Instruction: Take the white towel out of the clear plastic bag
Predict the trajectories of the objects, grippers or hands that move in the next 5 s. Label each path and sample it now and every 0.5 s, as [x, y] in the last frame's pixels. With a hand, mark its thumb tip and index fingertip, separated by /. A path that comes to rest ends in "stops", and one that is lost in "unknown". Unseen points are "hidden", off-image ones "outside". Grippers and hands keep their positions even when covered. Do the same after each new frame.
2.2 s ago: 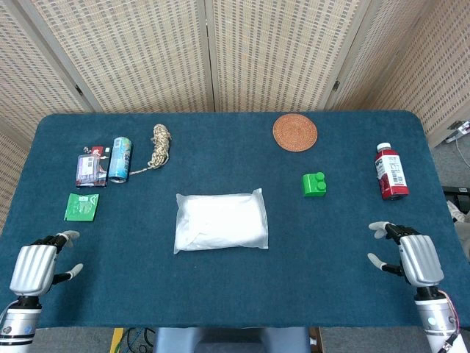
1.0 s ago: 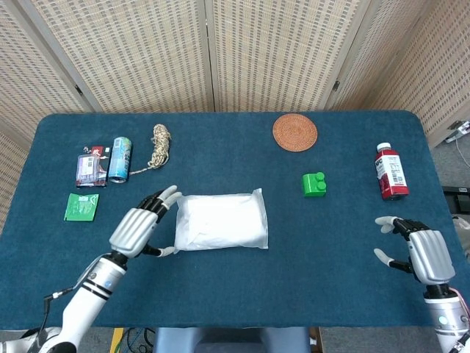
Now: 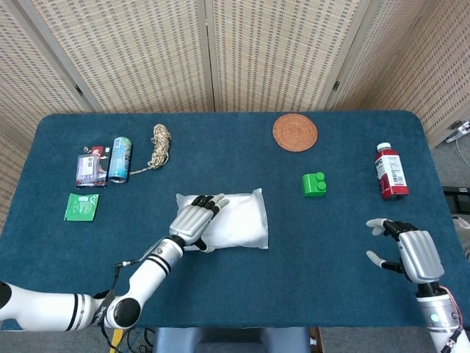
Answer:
clear plastic bag: [221, 221] [221, 222] [222, 224] [222, 232] [226, 233] [229, 233] [229, 232] [226, 232] [224, 232] [221, 233] [216, 231]
white towel: [221, 221] [221, 222] [222, 224] [224, 231] [230, 231] [233, 230] [233, 230] [231, 230] [229, 230] [225, 230] [220, 228]
left robot hand: [213, 249]/[228, 201] [214, 247]/[230, 201] [214, 246]/[226, 206] [217, 250]/[226, 218] [222, 249]/[232, 215] [224, 250]/[234, 214] [223, 250]/[233, 215] [220, 251]/[231, 215] [219, 251]/[229, 215] [217, 251]/[227, 214] [209, 250]/[217, 210]
right robot hand: [367, 252]/[366, 224] [362, 255]/[360, 226] [359, 255]/[357, 227] [352, 253]/[351, 226] [335, 238]/[333, 211] [306, 226]/[303, 197] [283, 225]/[276, 197] [276, 228]/[267, 199] [273, 232]/[262, 199] [267, 232]/[256, 199] [257, 227]/[245, 198]

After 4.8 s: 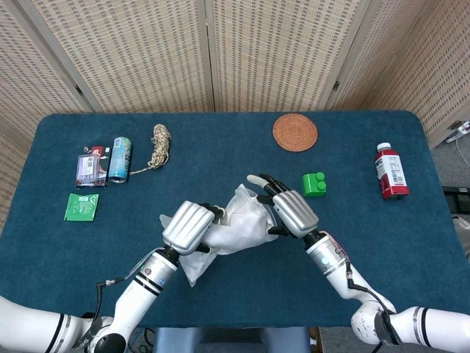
clear plastic bag: [219, 233] [211, 227] [217, 226] [225, 224] [233, 223] [240, 221] stops
white towel: [223, 230] [215, 225] [219, 224] [227, 223] [236, 221] [244, 220] stops
left robot hand: [215, 250]/[224, 214] [199, 249]/[208, 203] [187, 251]/[203, 202] [188, 258]/[205, 214] [197, 270]/[213, 241] [207, 277]/[223, 253] [217, 281]/[231, 260] [219, 278]/[233, 257] [218, 275]/[232, 255] [215, 273]/[228, 254] [214, 270]/[225, 252]
right robot hand: [263, 229]/[251, 199] [247, 223]/[236, 196] [239, 215]/[230, 194] [251, 211]/[243, 190] [264, 210]/[256, 190] [276, 209]/[269, 188] stops

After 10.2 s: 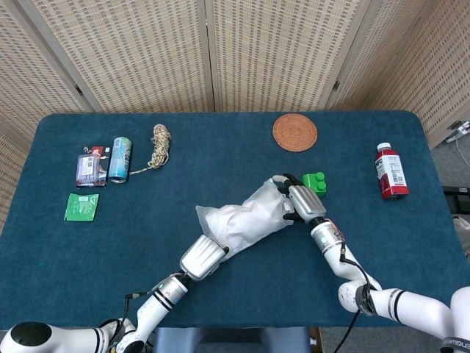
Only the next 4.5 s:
clear plastic bag: [245, 220] [245, 220] [245, 219] [238, 217] [212, 212] [176, 202] [171, 196] stops
white towel: [248, 218] [248, 218] [249, 218] [253, 214] [265, 206] [281, 202] [292, 214] [301, 220] stops
left robot hand: [218, 265]/[228, 249] [218, 264]/[228, 249] [214, 261]/[221, 246] [199, 252]/[205, 238] [170, 241]/[174, 226] [137, 233]/[138, 217] [130, 235]/[132, 203] [111, 236]/[112, 198] [87, 248]/[86, 211] [69, 264]/[68, 227]
right robot hand: [282, 211]/[275, 190] [282, 211]/[275, 190] [283, 209]/[277, 188] [287, 201]/[283, 180] [298, 189]/[294, 168] [306, 182]/[302, 160] [303, 190]/[303, 148] [326, 207]/[329, 152] [349, 232]/[353, 178] [362, 252]/[367, 199]

